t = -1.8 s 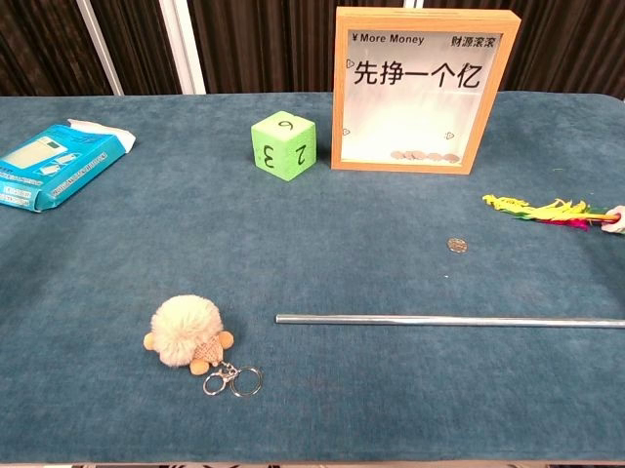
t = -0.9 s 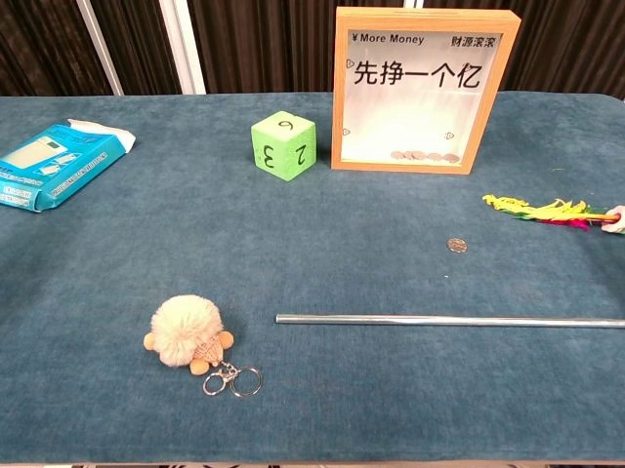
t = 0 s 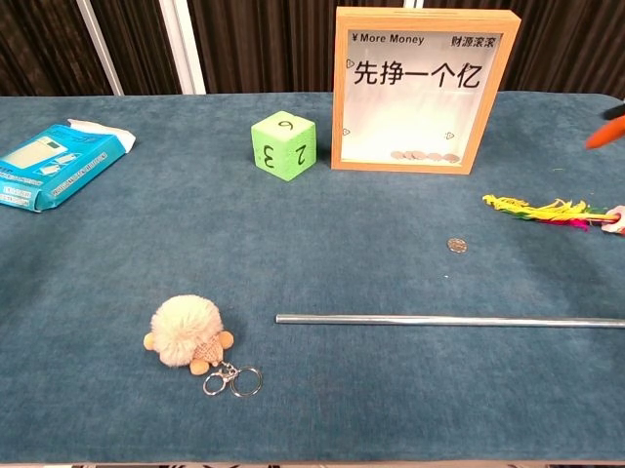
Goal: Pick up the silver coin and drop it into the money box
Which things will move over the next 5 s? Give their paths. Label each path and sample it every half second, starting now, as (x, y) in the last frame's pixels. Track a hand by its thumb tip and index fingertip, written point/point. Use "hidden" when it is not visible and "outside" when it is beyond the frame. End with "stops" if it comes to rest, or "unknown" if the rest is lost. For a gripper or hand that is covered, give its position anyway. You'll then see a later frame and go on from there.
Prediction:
long metal rod: (451, 321) (451, 321) (451, 321) (451, 318) (451, 316) (451, 314) (451, 314) (451, 314) (451, 312) stops
robot hand with orange fingertips: (623, 190)/(589, 145) (561, 219)/(539, 179) (506, 244)/(494, 209) (474, 255)/(462, 221) (467, 259)/(457, 231) (465, 260)/(456, 234) (465, 260)/(456, 238) (466, 261)/(455, 239) (462, 262)/(450, 242) (458, 261)/(451, 242) (457, 240)/(459, 234)

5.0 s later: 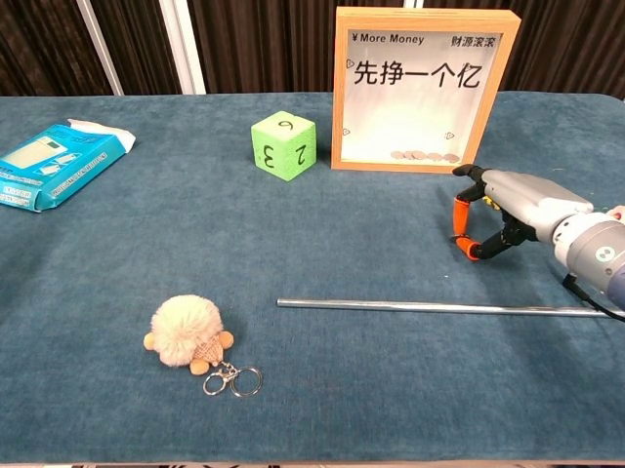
silver coin: (459, 238) (460, 239) (460, 218) (520, 148) hidden hidden hidden hidden (431, 1) stops
robot hand with orange fingertips: (457, 240)/(459, 234) (459, 241)/(462, 235) (459, 220)/(462, 214) (520, 150)/(522, 142) outside outside outside outside outside (436, 1)/(433, 0) (436, 3)/(433, 0)

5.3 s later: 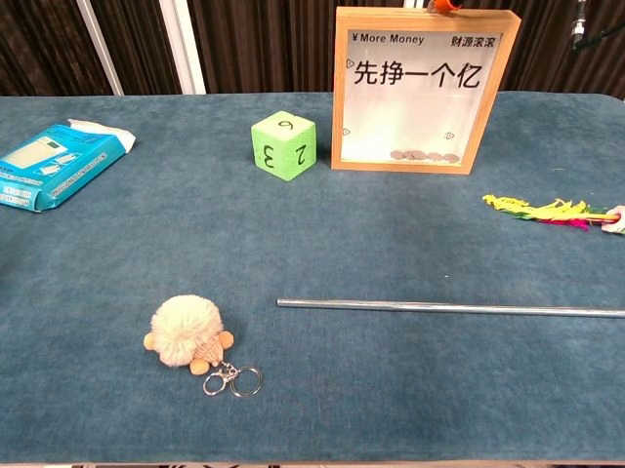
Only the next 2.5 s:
silver coin: (436, 7) (436, 10) (436, 10) (406, 153) (399, 155) (399, 155)

